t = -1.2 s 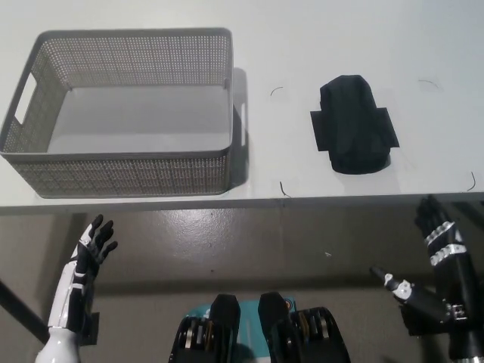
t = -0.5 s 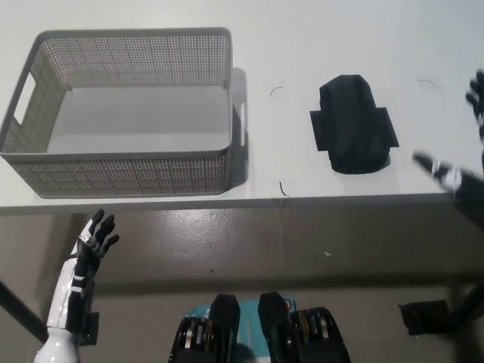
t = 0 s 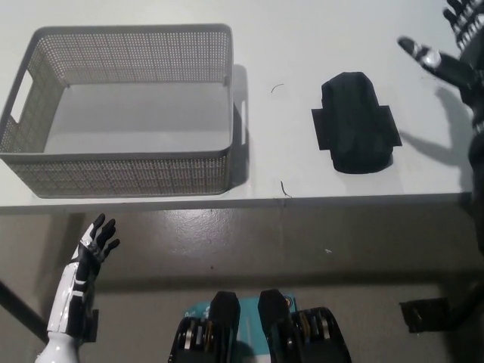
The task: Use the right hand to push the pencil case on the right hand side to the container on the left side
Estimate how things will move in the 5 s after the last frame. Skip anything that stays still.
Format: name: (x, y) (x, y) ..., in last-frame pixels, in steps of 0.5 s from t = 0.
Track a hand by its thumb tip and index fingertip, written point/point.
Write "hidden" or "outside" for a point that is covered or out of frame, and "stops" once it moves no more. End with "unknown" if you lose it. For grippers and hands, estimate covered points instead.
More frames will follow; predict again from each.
black pencil case: (356, 123) (356, 123) (356, 123) (350, 123) (300, 127) (261, 130) (262, 129) (269, 131) stops
left robot hand: (103, 215)/(113, 221) (102, 217)/(113, 223) (101, 217)/(112, 223) (100, 213)/(111, 218) (99, 208)/(109, 214) (98, 203)/(108, 208) (98, 197)/(108, 202) (97, 191)/(108, 196) (98, 188)/(109, 194) (98, 178)/(108, 183) (96, 178)/(106, 183)
right robot hand: (400, 41)/(455, 0) (363, 47)/(409, 12) (354, 82)/(396, 50) (339, 106)/(380, 76) (282, 106)/(322, 76) (239, 101)/(277, 72) (244, 95)/(283, 59) (273, 71)/(316, 22) (303, 104)/(352, 44) (341, 199)/(396, 134) (355, 246)/(410, 178)

